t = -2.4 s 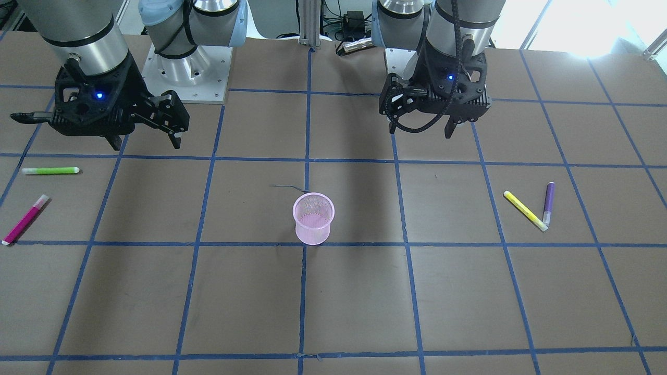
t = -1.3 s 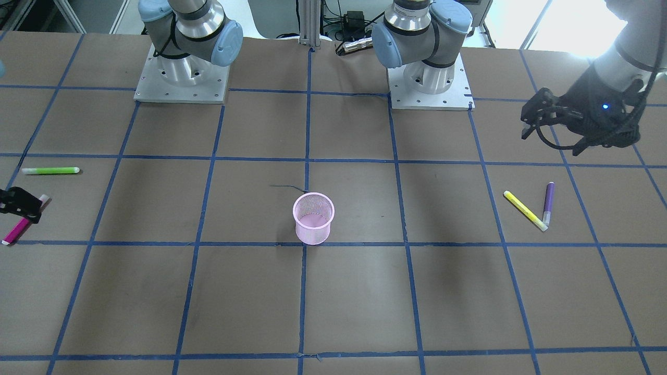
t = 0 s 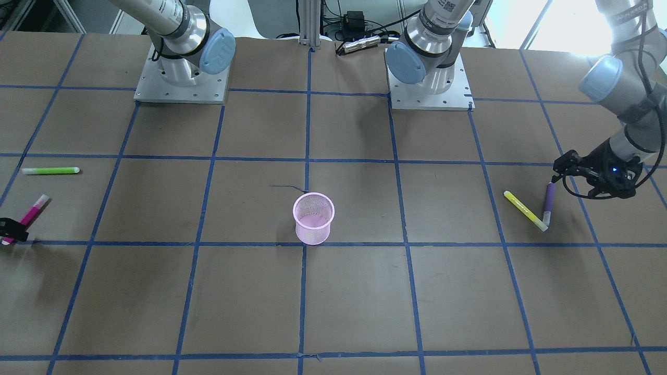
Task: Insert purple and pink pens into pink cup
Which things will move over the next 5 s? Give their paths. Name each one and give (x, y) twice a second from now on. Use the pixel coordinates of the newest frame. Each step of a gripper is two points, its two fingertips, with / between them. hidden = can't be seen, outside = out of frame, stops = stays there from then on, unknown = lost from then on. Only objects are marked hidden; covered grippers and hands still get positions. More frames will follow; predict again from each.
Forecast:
pink pen: (25, 220) (25, 217) (14, 215) (1, 214) (89, 203) (199, 200) (267, 205) (314, 212) (322, 214) (316, 215) (316, 218)
purple pen: (548, 203) (548, 203) (554, 206) (561, 209) (605, 215) (622, 210) (620, 205) (612, 201) (610, 200) (607, 199) (564, 190)
robot's left gripper: (585, 196)/(552, 182) (570, 202)/(542, 187) (559, 202)/(545, 194) (561, 201)/(558, 199) (609, 208)/(605, 206) (638, 202)/(633, 199) (636, 192)/(631, 189) (631, 189)/(627, 186) (629, 189)/(624, 186) (629, 188)/(624, 185) (601, 182)/(597, 179)
robot's right gripper: (24, 237)/outside (19, 238)/(4, 238) (11, 239)/(4, 239) outside (82, 227)/(71, 229) (215, 212)/(205, 215) (297, 221)/(287, 224) (333, 232)/(324, 235) (330, 230)/(322, 232) (326, 228)/(315, 231) (326, 229)/(281, 238)

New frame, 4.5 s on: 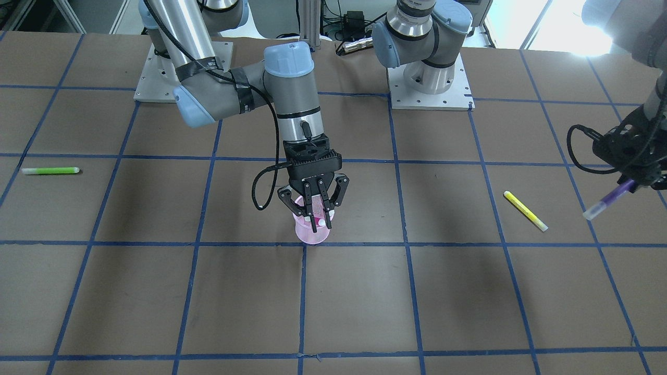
purple pen: (610, 199) (566, 190) (514, 185) (444, 186) (374, 187) (349, 191) (335, 196) (328, 202) (324, 207) (320, 213) (318, 216)
robot's left gripper: (629, 188)/(624, 185) (604, 183)/(600, 180) (530, 171)/(526, 168) (436, 175)/(434, 171) (379, 184)/(378, 181) (357, 190)/(357, 187) (347, 194)/(347, 191) (341, 199)/(342, 196) (337, 208)/(339, 192) (348, 200)/(348, 170) (417, 190)/(398, 160)
robot's right gripper: (327, 227)/(315, 231) (327, 229)/(284, 237) (256, 219)/(207, 224) (209, 164)/(157, 161) (187, 150)/(136, 140) (188, 145)/(136, 137) (188, 148)/(133, 147) (168, 153)/(113, 150) stops

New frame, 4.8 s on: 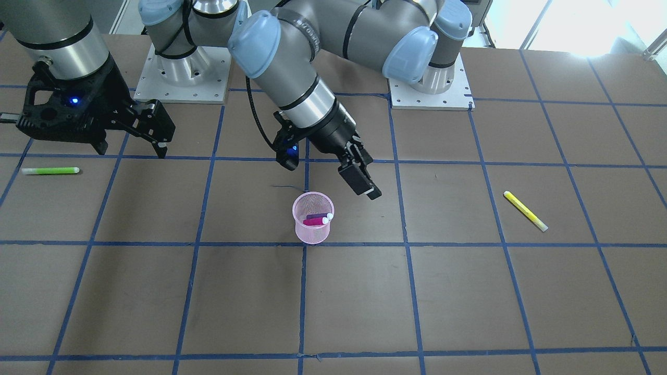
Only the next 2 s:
robot's left gripper: (378, 196)/(370, 165) (461, 182)/(426, 154) (479, 153)/(427, 145) (467, 148)/(416, 146) (474, 150)/(424, 149)
robot's right gripper: (162, 153)/(107, 150) (167, 147)/(112, 144) (177, 142)/(122, 140) stops

